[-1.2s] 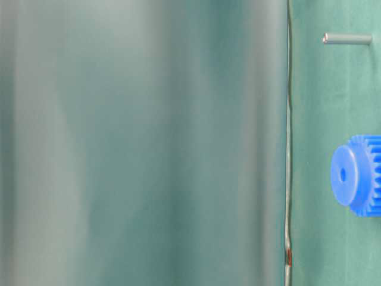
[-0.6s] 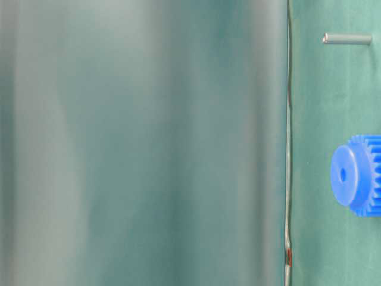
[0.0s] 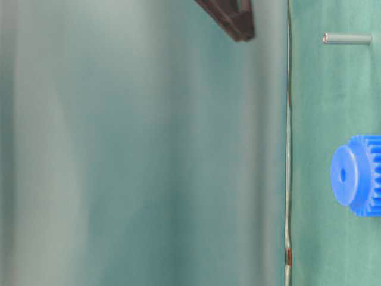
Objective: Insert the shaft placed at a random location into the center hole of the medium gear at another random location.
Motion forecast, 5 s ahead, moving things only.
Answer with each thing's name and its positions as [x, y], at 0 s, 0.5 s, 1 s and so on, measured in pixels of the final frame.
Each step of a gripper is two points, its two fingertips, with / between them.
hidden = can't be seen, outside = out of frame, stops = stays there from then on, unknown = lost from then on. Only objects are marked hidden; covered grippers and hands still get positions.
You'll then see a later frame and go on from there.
silver metal shaft: [348, 39] [348, 39] [348, 39] [347, 39] [346, 39] [330, 41] [299, 41] [284, 54] [283, 85] [284, 122] [291, 167]
black robot gripper: [248, 39]/[238, 40] [312, 52]/[294, 49] [337, 54]/[317, 51] [333, 54]/[320, 52] [329, 54]/[323, 53] [312, 56]/[307, 55] [281, 56]/[276, 55] [267, 70]/[262, 68] [265, 101]/[260, 99] [265, 138]/[261, 135] [272, 184]/[267, 180]

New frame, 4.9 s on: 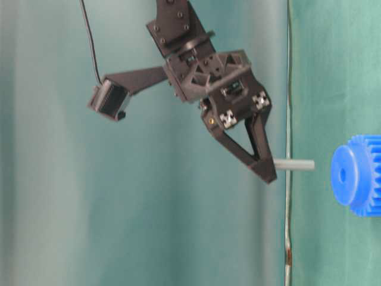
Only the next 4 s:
silver metal shaft: [291, 164] [292, 177] [297, 176] [312, 176] [332, 176] [354, 175] [357, 176] hidden [357, 176]
black robot gripper: [271, 181]/[267, 178] [273, 194]/[268, 191] [278, 194]/[273, 191] [293, 194]/[287, 190] [314, 193]/[308, 189] [336, 191]/[330, 188] [342, 194]/[329, 187] [327, 199]/[308, 186] [295, 202]/[277, 188]

